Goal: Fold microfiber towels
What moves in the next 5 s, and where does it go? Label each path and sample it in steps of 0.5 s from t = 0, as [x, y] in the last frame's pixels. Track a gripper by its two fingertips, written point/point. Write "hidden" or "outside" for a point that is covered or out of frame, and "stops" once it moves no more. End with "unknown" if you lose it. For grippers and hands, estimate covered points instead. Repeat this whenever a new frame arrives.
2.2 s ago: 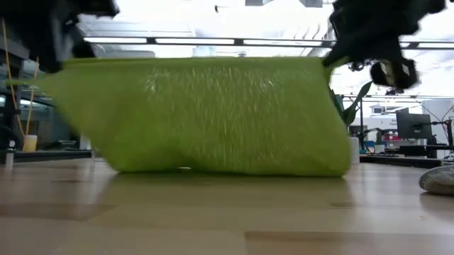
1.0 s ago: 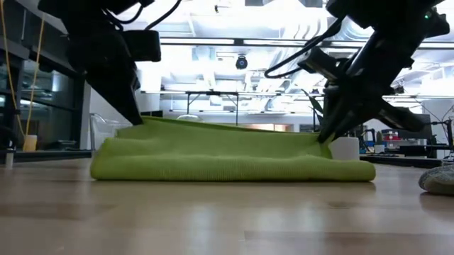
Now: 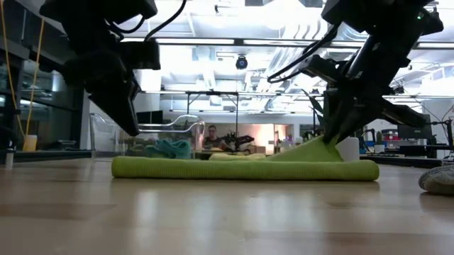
green microfiber towel: [248, 165] [247, 167] [245, 167] [243, 168] [241, 168] [223, 167] [204, 166] [186, 166] [186, 166] [186, 166] [187, 159]
robot's left gripper: [136, 134]/[135, 134] [138, 112]/[135, 109] [129, 114]/[118, 107] [134, 162]/[117, 169] [106, 179]/[105, 179] [101, 182]/[100, 182] [61, 138]/[61, 138] [60, 142]/[60, 142] [59, 143]/[59, 143] [61, 143]/[60, 143] [35, 131]/[35, 131]
robot's right gripper: [325, 142]/[329, 144] [317, 129]/[338, 139] [352, 127]/[368, 141] [350, 122]/[354, 138] [356, 125]/[343, 137] [362, 181]/[346, 178] [382, 166]/[380, 167] [335, 115]/[333, 117] [349, 172]/[325, 171] [350, 178]/[339, 176] [357, 156]/[356, 156]

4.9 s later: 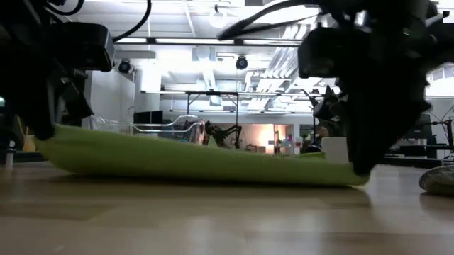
green microfiber towel: [186, 162] [190, 147] [189, 153] [188, 156] [182, 163] [180, 164] [180, 164] [180, 164] [180, 164] [190, 165] [248, 163]
robot's left gripper: [47, 139]/[47, 139] [72, 128]/[72, 128] [74, 139]/[74, 138] [82, 141]/[82, 141] [78, 148]/[79, 146] [71, 117]/[71, 110] [66, 127]/[67, 113] [52, 144]/[53, 132] [53, 146]/[54, 136] [57, 145]/[60, 134] [120, 85]/[120, 74]
robot's right gripper: [359, 173]/[359, 173] [313, 113]/[313, 113] [308, 128]/[308, 128] [306, 136]/[306, 136] [298, 133]/[303, 138] [339, 124]/[347, 133] [329, 139]/[348, 159] [300, 161]/[321, 180] [289, 158]/[310, 178] [303, 181]/[304, 182] [357, 158]/[357, 158]

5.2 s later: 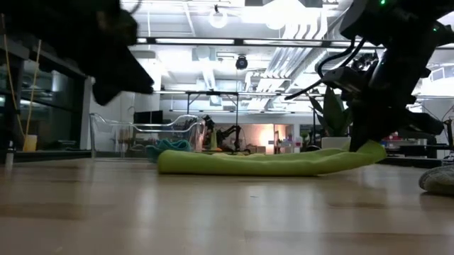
green microfiber towel: [271, 162] [272, 154] [269, 147] [249, 145] [234, 147] [228, 151] [221, 154] [209, 155] [209, 155] [205, 157] [194, 160]
robot's left gripper: [154, 91]/[154, 87] [193, 162]/[193, 162] [196, 170]/[196, 170] [200, 167]/[200, 167] [179, 120]/[179, 120] [159, 151]/[159, 151] [176, 171]/[176, 171] [156, 145]/[156, 145] [173, 73]/[173, 73] [198, 125]/[198, 125] [156, 164]/[156, 164]
robot's right gripper: [354, 154]/[354, 154] [352, 149]/[352, 149] [329, 99]/[329, 99] [259, 94]/[259, 94] [236, 99]/[236, 99] [225, 120]/[225, 120] [204, 127]/[204, 127] [184, 98]/[196, 125] [217, 93]/[230, 116] [266, 82]/[276, 97] [266, 91]/[276, 105]

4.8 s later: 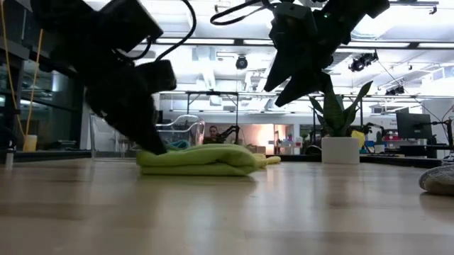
green microfiber towel: [199, 160] [186, 160] [186, 160] [186, 161] [185, 160] [171, 121] [142, 70] [130, 92] [125, 118] [125, 139] [124, 144]
robot's left gripper: [167, 159]/[167, 159] [163, 123]/[163, 123] [176, 129]/[168, 127] [194, 159]/[182, 173] [190, 162]/[183, 175] [179, 133]/[178, 133] [143, 54]/[143, 54] [139, 85]/[139, 85] [131, 115]/[131, 115] [135, 136]/[135, 136] [133, 144]/[135, 145]

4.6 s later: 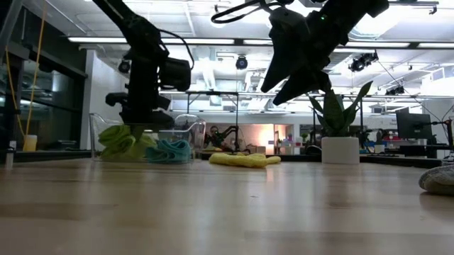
gray waffle-weave towel: [445, 180] [445, 180] [445, 180] [445, 180] [445, 180] [445, 180] [445, 180] [445, 180] [411, 147] [339, 130] [248, 128]
robot's left gripper: [134, 139]/[134, 139] [132, 144]/[136, 146] [152, 127]/[161, 130] [193, 41]/[197, 29] outside outside outside outside outside [202, 2]/outside outside
robot's right gripper: [263, 92]/[274, 104] [263, 92]/[275, 104] [262, 92]/[275, 104] [249, 79]/[263, 93] [333, 94]/[343, 111] outside outside outside [368, 87]/[368, 87] outside [253, 1]/[253, 1]

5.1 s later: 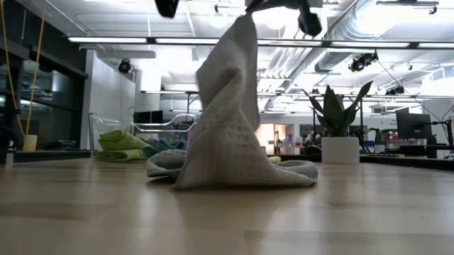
gray waffle-weave towel: [229, 127] [231, 127] [233, 127] [240, 127] [240, 127] [241, 127] [225, 108] [209, 89] [197, 90] [187, 96] [176, 102]
robot's left gripper: outside outside [192, 77]/[187, 67] [176, 147]/[173, 142] [178, 161]/[183, 156] [192, 161]/[194, 159] [153, 50]/[153, 50] outside outside outside [60, 14]/[60, 14]
robot's right gripper: [247, 12]/[247, 12] [235, 18]/[235, 18] [256, 17]/[256, 17] [259, 16]/[259, 16] [259, 14]/[259, 14] [259, 14]/[259, 14] outside outside outside outside [349, 22]/[349, 22]

